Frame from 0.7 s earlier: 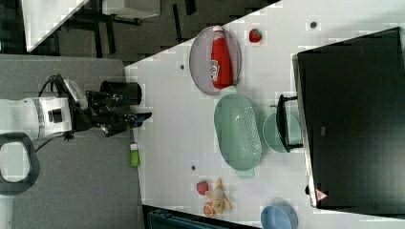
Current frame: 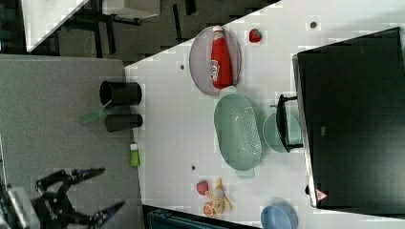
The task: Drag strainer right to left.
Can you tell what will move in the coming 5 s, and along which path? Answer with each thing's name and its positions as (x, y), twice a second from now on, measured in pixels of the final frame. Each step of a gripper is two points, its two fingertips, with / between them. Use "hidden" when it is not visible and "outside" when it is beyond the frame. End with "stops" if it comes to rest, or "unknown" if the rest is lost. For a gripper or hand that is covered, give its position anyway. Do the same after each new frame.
green oval strainer: (238, 132) (238, 132) (238, 132) (238, 132) (238, 132) (229, 132) (221, 133) (209, 134) (197, 135) (185, 137) (175, 139)
black robot gripper: (104, 170)/(125, 202) (176, 146)/(186, 175) (217, 129)/(223, 156) (236, 122)/(240, 147) (243, 123)/(246, 147) (232, 124)/(235, 148) (221, 124)/(223, 148) (209, 126)/(211, 149) (197, 128)/(200, 150) (186, 130)/(188, 151) (174, 130)/(177, 152)

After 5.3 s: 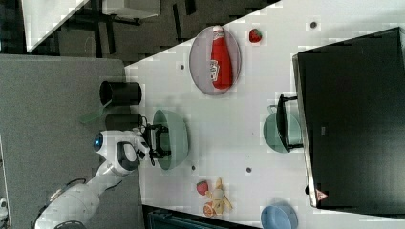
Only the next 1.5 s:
black robot gripper: (168, 130)/(171, 152) (161, 124)/(164, 145) (133, 114)/(139, 136) (104, 103)/(114, 127)

